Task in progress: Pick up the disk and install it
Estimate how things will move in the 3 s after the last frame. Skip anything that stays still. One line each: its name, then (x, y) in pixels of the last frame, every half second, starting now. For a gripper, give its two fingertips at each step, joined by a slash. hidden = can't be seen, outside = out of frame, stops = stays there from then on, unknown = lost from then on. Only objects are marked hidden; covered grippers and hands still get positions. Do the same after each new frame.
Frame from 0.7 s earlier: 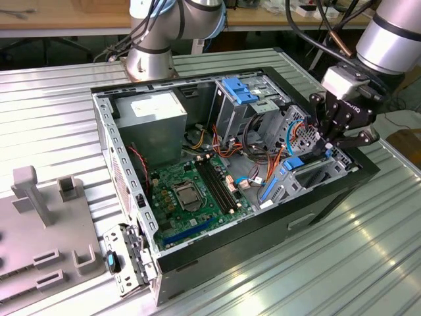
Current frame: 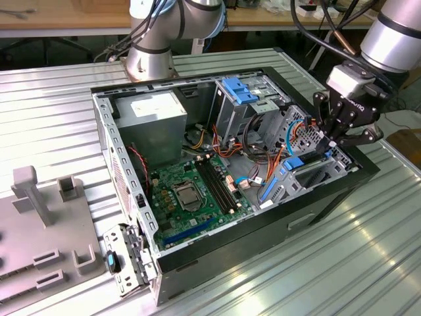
gripper: (323, 150)/(323, 150) (325, 149)/(325, 149) (326, 147)/(326, 147) (328, 145)/(329, 145) (329, 143)/(329, 143) (328, 139)/(328, 139) (328, 135)/(328, 135)

